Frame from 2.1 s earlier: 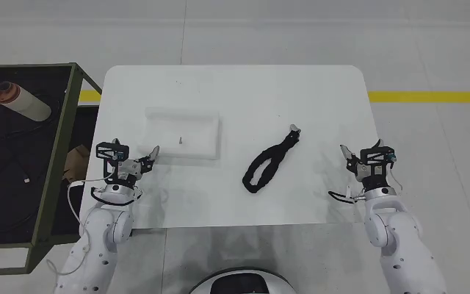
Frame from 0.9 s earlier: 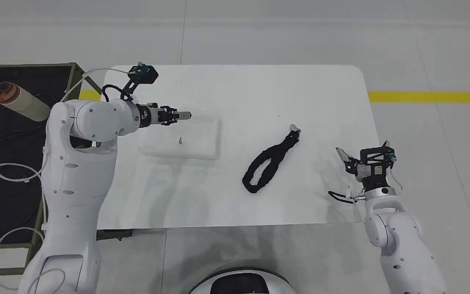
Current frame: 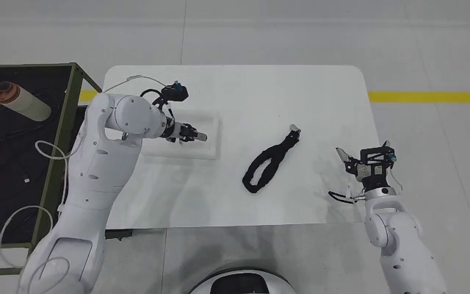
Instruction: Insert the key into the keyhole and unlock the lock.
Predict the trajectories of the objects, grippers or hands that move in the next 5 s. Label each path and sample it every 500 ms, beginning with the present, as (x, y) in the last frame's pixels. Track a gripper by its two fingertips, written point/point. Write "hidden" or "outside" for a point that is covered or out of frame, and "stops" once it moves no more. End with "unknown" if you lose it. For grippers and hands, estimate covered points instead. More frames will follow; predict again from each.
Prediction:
small silver key: (181, 140) (181, 140) (181, 140) (181, 140) (182, 142) (181, 144) (177, 146) (169, 147) (159, 136) (162, 116) (181, 109)
white foam block: (181, 134) (181, 134) (181, 134) (181, 134) (183, 134) (182, 135) (177, 137) (170, 137) (159, 135) (151, 132) (151, 132)
robot's left gripper: (174, 132)/(208, 138) (176, 137)/(200, 139) (178, 139)/(189, 140) (179, 140)/(186, 141) (179, 140)/(186, 140) (176, 141)/(176, 141) (169, 136)/(170, 136) (171, 140)/(172, 140) (149, 136)/(149, 136) (165, 114)/(166, 114) (178, 111)/(178, 111)

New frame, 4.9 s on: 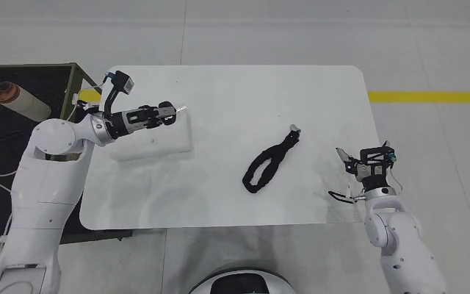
robot's right gripper: (335, 149)/(383, 143) (335, 149)/(383, 143) (314, 154)/(356, 144) (270, 152)/(302, 152) (267, 150)/(298, 153) (268, 139)/(305, 145) (279, 135)/(298, 140) (291, 131)/(292, 131) (276, 138)/(276, 139) (274, 139)/(274, 139) (267, 134)/(267, 135)

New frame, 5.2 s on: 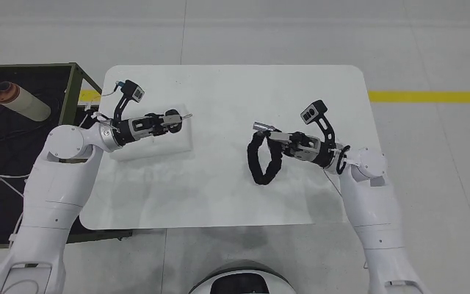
small silver key: (186, 116) (195, 134) (205, 151) (208, 156) (209, 157) (208, 156) (205, 153) (210, 169) (210, 173) (210, 179) (210, 178)
black sleeved chain lock with silver cylinder: (265, 152) (253, 167) (240, 182) (236, 184) (234, 183) (235, 182) (242, 181) (247, 191) (245, 197) (241, 198) (240, 200)
robot's left gripper: (182, 117)/(182, 117) (200, 148)/(200, 148) (202, 153)/(202, 152) (204, 157)/(204, 157) (204, 157)/(204, 157) (206, 158)/(206, 158) (202, 154)/(202, 154) (207, 171)/(207, 171) (206, 173)/(206, 173) (204, 179)/(203, 179) (207, 183)/(207, 183)
robot's right gripper: (267, 137)/(267, 137) (250, 157)/(250, 157) (240, 170)/(240, 170) (233, 168)/(233, 168) (231, 170)/(231, 171) (232, 170)/(232, 170) (237, 171)/(237, 171) (244, 178)/(244, 178) (243, 186)/(243, 186) (236, 189)/(236, 189) (234, 192)/(234, 192)

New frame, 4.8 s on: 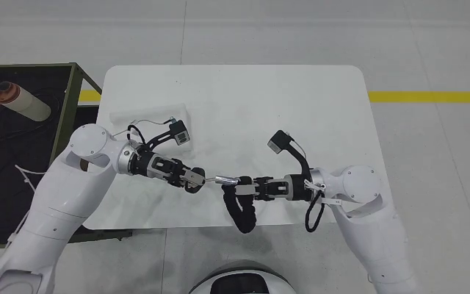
small silver key: (209, 179) (210, 177) (210, 170) (218, 145) (236, 153) (240, 152) (237, 151) (236, 152) (232, 154) (226, 153) (223, 139)
black sleeved chain lock with silver cylinder: (239, 201) (241, 197) (245, 184) (251, 156) (247, 150) (249, 135) (244, 139) (242, 144) (240, 149) (239, 151) (235, 154)
robot's left gripper: (205, 182)/(205, 181) (206, 182)/(206, 182) (209, 174)/(209, 174) (213, 149)/(214, 149) (235, 154)/(236, 155) (242, 152)/(242, 152) (236, 154)/(236, 154) (234, 155)/(235, 155) (229, 159)/(229, 160) (225, 159)/(225, 159) (220, 147)/(220, 147)
robot's right gripper: (234, 192)/(234, 192) (236, 188)/(236, 188) (241, 179)/(241, 179) (252, 150)/(253, 150) (248, 131)/(248, 131) (247, 120)/(247, 120) (243, 128)/(244, 128) (239, 128)/(239, 128) (236, 135)/(237, 135) (235, 140)/(235, 140) (236, 136)/(236, 136)

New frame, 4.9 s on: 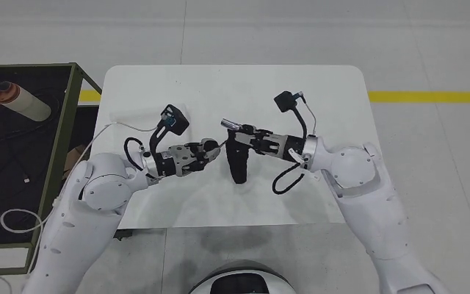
small silver key: (222, 145) (230, 118) (219, 107) (203, 110) (192, 162) (196, 149) (199, 153) (189, 120) (177, 93) (180, 92) (192, 109)
black sleeved chain lock with silver cylinder: (238, 148) (225, 176) (239, 152) (257, 135) (259, 137) (249, 151) (249, 159) (253, 156) (255, 152) (261, 138) (258, 146)
robot's left gripper: (220, 149)/(220, 149) (228, 123)/(229, 123) (219, 112)/(219, 112) (203, 115)/(203, 115) (191, 166)/(191, 167) (194, 154)/(194, 154) (197, 158)/(196, 158) (189, 126)/(189, 126) (180, 102)/(181, 102) (181, 99)/(182, 99) (194, 110)/(195, 110)
robot's right gripper: (235, 137)/(235, 137) (214, 169)/(215, 169) (239, 135)/(239, 134) (255, 121)/(255, 121) (256, 128)/(256, 128) (247, 138)/(248, 138) (249, 143)/(250, 143) (255, 141)/(255, 141) (256, 138)/(256, 138) (262, 123)/(262, 123) (254, 140)/(254, 140)

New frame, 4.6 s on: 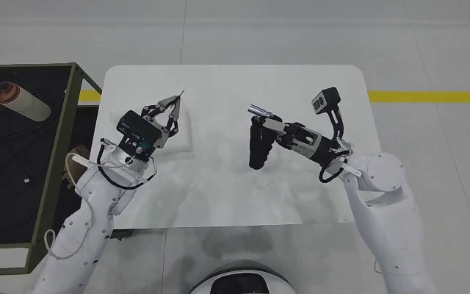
small silver key: (181, 93) (195, 113) (209, 133) (218, 142) (221, 143) (221, 145) (222, 146) (223, 148) (225, 149) (226, 148) (225, 144)
black sleeved chain lock with silver cylinder: (262, 135) (257, 148) (251, 162) (248, 165) (248, 169) (246, 170) (245, 171) (244, 172) (244, 172) (245, 171) (247, 169)
robot's left gripper: (180, 96)/(180, 97) (200, 118)/(201, 119) (205, 129)/(205, 129) (214, 138)/(214, 138) (217, 139)/(217, 139) (218, 141)/(218, 141) (219, 142)/(219, 142) (220, 142)/(220, 142) (222, 146)/(222, 146) (223, 147)/(223, 147) (217, 141)/(222, 147)
robot's right gripper: (262, 124)/(262, 124) (251, 145)/(251, 145) (251, 149)/(251, 149) (245, 155)/(245, 155) (246, 157)/(246, 157) (244, 159)/(244, 159) stops

